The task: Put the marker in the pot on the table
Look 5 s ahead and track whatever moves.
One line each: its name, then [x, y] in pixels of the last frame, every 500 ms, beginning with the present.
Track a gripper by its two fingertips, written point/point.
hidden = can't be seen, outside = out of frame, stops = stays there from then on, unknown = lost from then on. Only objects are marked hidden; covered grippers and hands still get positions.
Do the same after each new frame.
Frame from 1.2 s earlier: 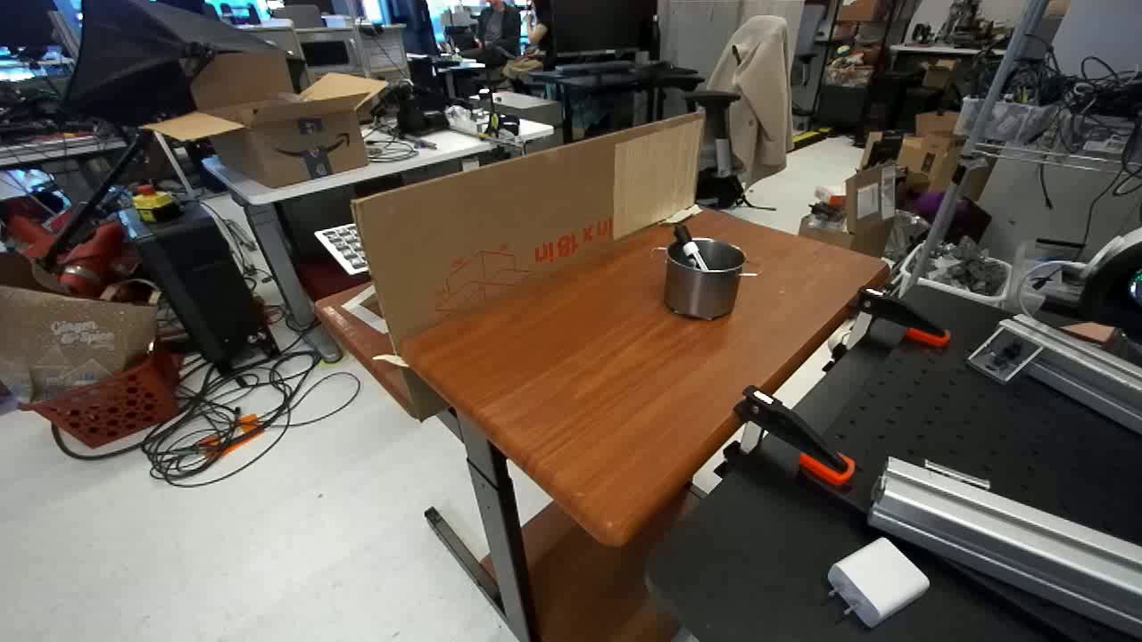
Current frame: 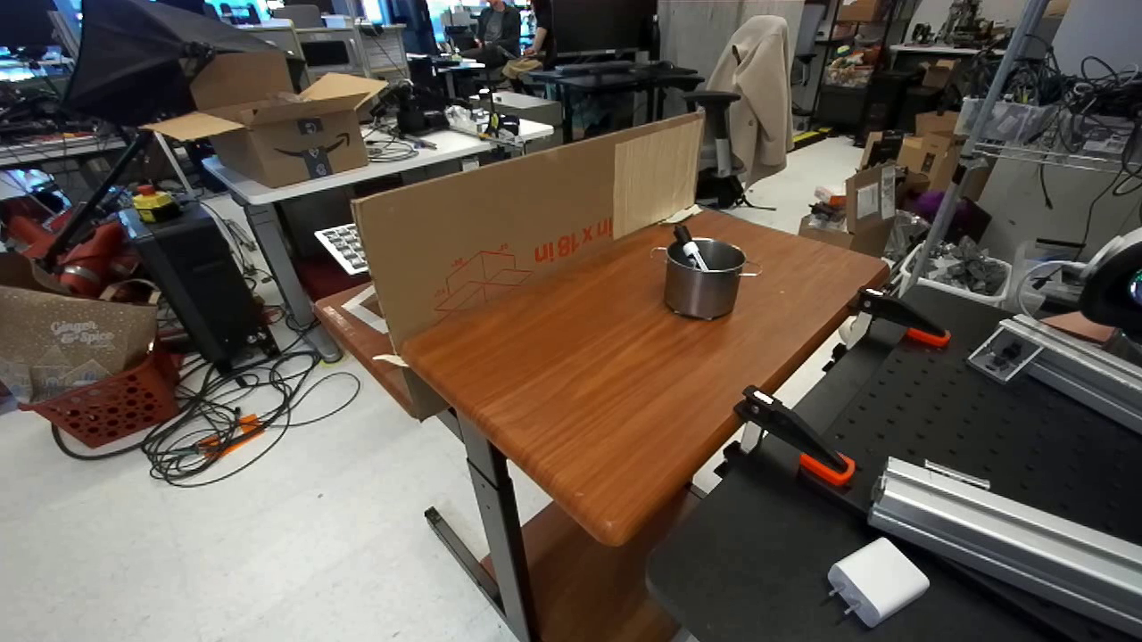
white marker with black cap: [698, 266] [698, 266] [698, 266] [698, 266] [698, 266] [698, 266] [694, 267] [687, 269] [688, 217] [675, 183] [653, 236]
gripper: outside [895, 22]/[861, 9] [805, 95]/[761, 88] [734, 164]/[685, 165] [711, 222]/[663, 230] [705, 239]/[663, 246] [682, 243]/[667, 247] [672, 239]/[662, 241] [676, 193]/[666, 195] [662, 146]/[652, 147] [625, 206]/[616, 210]

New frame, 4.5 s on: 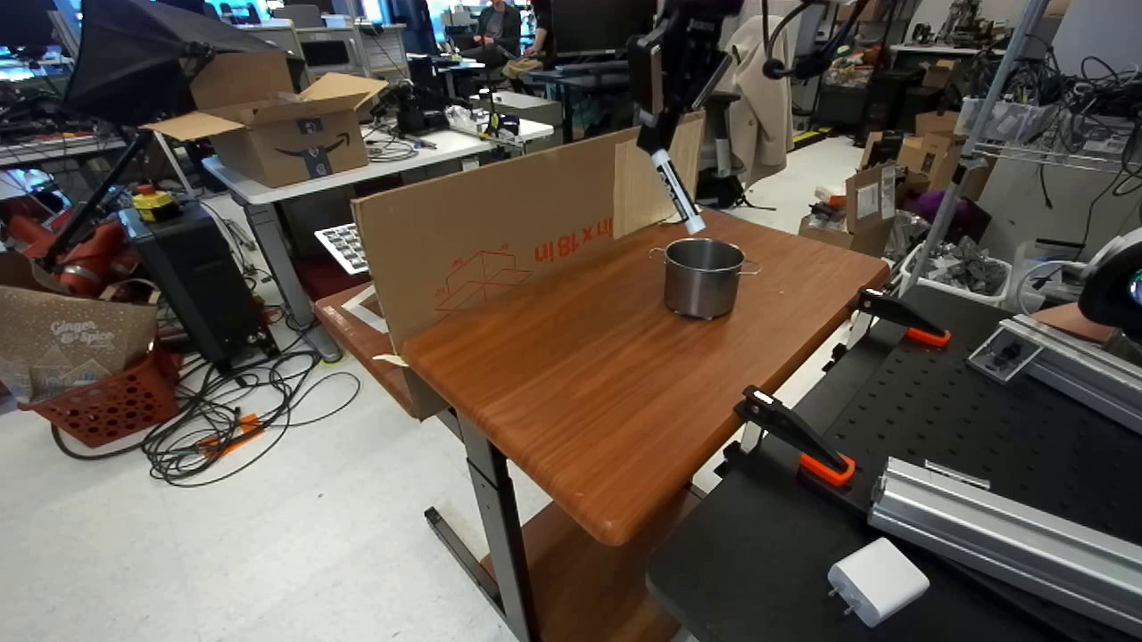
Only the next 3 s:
white marker with black cap: [673, 182] [651, 240] [630, 298] [620, 320] [612, 333] stops
gripper: [659, 147]/[649, 149] [624, 211]/[614, 215] [605, 268]/[598, 274] [586, 308]/[580, 315] [580, 327]/[574, 335] [582, 319]/[564, 343] [584, 306]/[555, 343]

